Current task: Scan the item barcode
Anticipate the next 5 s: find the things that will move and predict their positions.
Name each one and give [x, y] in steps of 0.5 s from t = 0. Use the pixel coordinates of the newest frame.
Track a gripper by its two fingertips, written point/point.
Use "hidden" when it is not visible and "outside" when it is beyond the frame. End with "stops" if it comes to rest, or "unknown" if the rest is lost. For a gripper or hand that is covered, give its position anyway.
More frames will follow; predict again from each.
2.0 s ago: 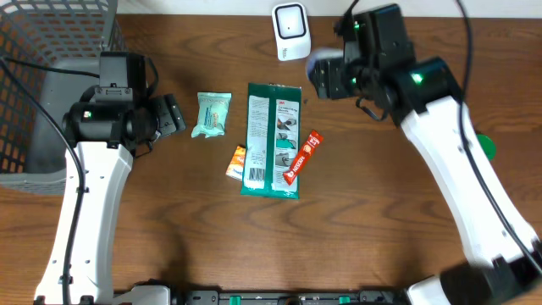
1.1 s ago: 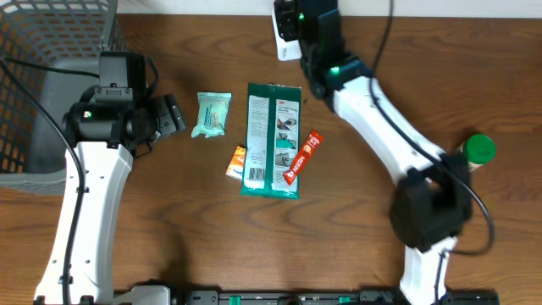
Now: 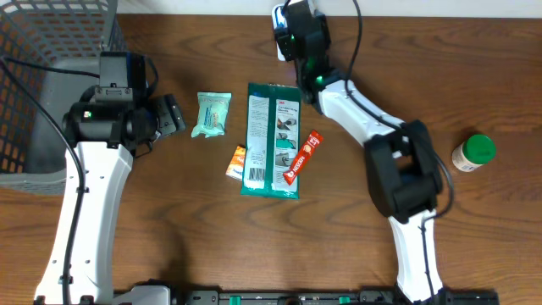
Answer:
white round container: hidden [462, 69] [486, 104] [503, 134] stops
red stick sachet: [302, 158] [302, 158] [302, 158] [302, 158] [302, 158] [302, 158] [302, 158] [302, 158] [302, 158] [308, 157] [338, 149]
robot's right gripper: [286, 22]/[314, 13] [395, 32]/[432, 29] [491, 95]/[520, 111] [483, 118]/[515, 142] [497, 112]/[530, 138] [438, 77]/[474, 101] [305, 126]/[327, 136] [287, 164]/[304, 174] [294, 167]/[303, 173] [314, 170]/[314, 170] [338, 165]/[338, 165]

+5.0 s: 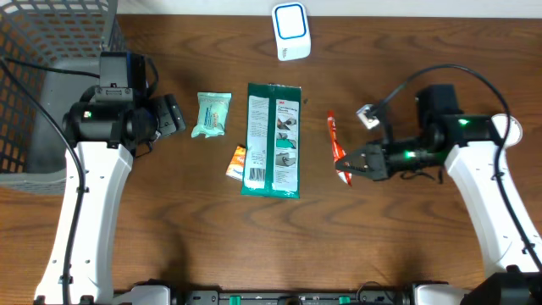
red stick sachet: [338, 149] [335, 137] [318, 151] hidden hidden [328, 182] [328, 182] [327, 181] [324, 179] hidden [371, 149]
robot's right gripper: [338, 165]/[338, 165] [332, 154]/[332, 154] [317, 164]/[317, 164] [339, 173]/[339, 173] [351, 164]/[370, 156] [312, 151]/[346, 139] [333, 149]/[352, 153] [329, 162]/[342, 166] [340, 158]/[340, 158] [390, 134]/[390, 134] [330, 156]/[337, 154]

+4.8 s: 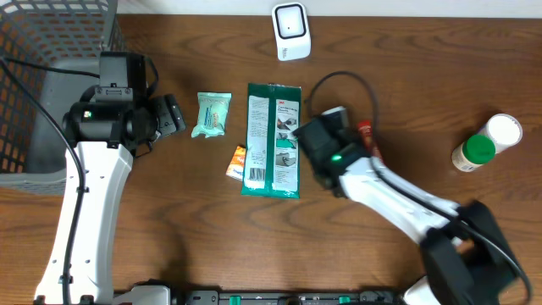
red stick sachet: [371, 149] [371, 150] [368, 151] [333, 155] [297, 159] [302, 159] [305, 159] [306, 159] [305, 159] [312, 156] [313, 136]
robot's right gripper: [349, 146]/[349, 146] [351, 129]/[369, 128] [361, 159]/[375, 158] [334, 148]/[334, 148] [293, 143]/[312, 142] [300, 160]/[302, 160] [309, 164]/[309, 164] [320, 145]/[335, 146] [299, 173]/[317, 173] [318, 174]/[318, 174] [317, 150]/[317, 150]

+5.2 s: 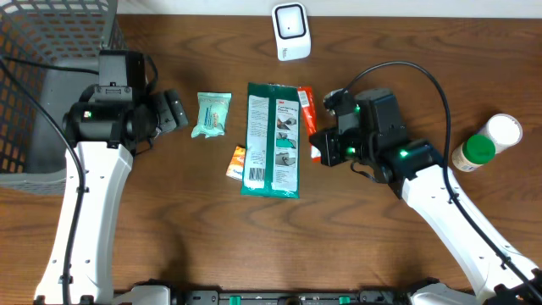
red stick sachet: [310, 124] [299, 106] [288, 88] [283, 85] [278, 88] [274, 91] [269, 91] [284, 108] [287, 112] [287, 113] [288, 106]
robot's left gripper: [133, 125]/[175, 110] [206, 111]/[238, 107] [256, 92]/[287, 104] [282, 91]/[299, 100] [276, 73]/[299, 84] [263, 81]/[287, 88] [273, 84]/[275, 84] [291, 103]/[292, 104] [297, 109]/[298, 109] [297, 112]/[298, 113] [292, 113]/[304, 119]
robot's right gripper: [312, 139]/[312, 139] [294, 104]/[294, 104] [283, 103]/[283, 103] [280, 101]/[280, 101] [277, 103]/[277, 103] [270, 110]/[270, 110] [269, 103]/[282, 104] [295, 87]/[302, 84] [294, 91]/[299, 88] [295, 88]/[295, 88] [297, 80]/[297, 80]

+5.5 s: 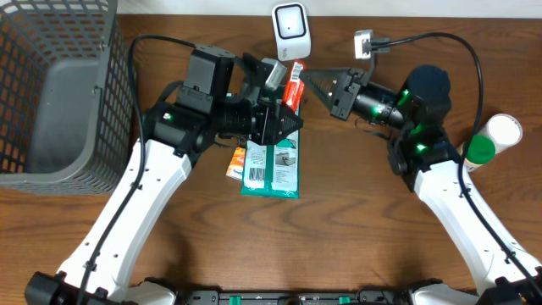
red stick sachet: [290, 99] [282, 93] hidden [269, 5] [270, 12] [272, 24] [277, 24] [306, 20] [353, 85] [392, 152] [392, 152]
robot's left gripper: [288, 118]/[301, 123] [285, 116]/[287, 116] [250, 69]/[253, 71] [259, 6]/[262, 7] [244, 30]/[245, 32] [252, 31]/[253, 33] [253, 25]/[254, 26] [270, 32]/[273, 34] [346, 111]/[348, 112] [377, 142]/[403, 154] [314, 90]/[349, 100]
robot's right gripper: [301, 73]/[301, 73] [307, 70]/[319, 65] [347, 85]/[361, 92] [326, 139]/[359, 147] [325, 145]/[361, 152] [326, 145]/[361, 152] [326, 145]/[361, 152] [329, 143]/[358, 149] [425, 123]/[452, 143] [426, 125]/[461, 150] [426, 133]/[446, 146]

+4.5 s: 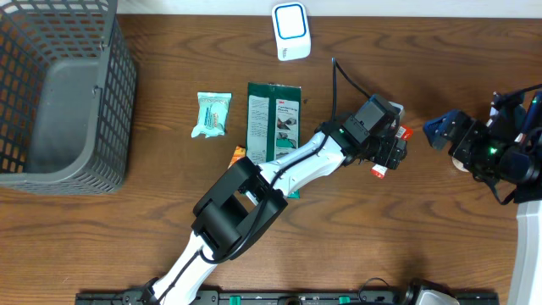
red stick sachet: [392, 152] [392, 152] [392, 152] [394, 154] [403, 153] hidden hidden hidden hidden [407, 151] [407, 151]
green 3M packet: [272, 141] [272, 141] [272, 141] [272, 141] [272, 141] [280, 140] [285, 142] [282, 142] [280, 141] [280, 141] [287, 144]
robot's left gripper: [377, 142]/[403, 154] [314, 90]/[349, 100] [229, 99]/[232, 99] [227, 116]/[230, 116] [237, 125]/[240, 125] [257, 139]/[261, 140] [270, 146]/[275, 147] [261, 144]/[266, 145] [251, 132]/[256, 133] [252, 136]/[257, 137] [255, 137]/[260, 137]
robot's right gripper: [426, 125]/[461, 150] [426, 133]/[446, 146] [365, 149]/[365, 149] [376, 159]/[376, 159] [397, 168]/[406, 173] [333, 146]/[357, 155] [312, 143]/[331, 150] [290, 148]/[305, 152] [289, 148]/[304, 152] [277, 151]/[290, 152] [289, 160]/[289, 160]

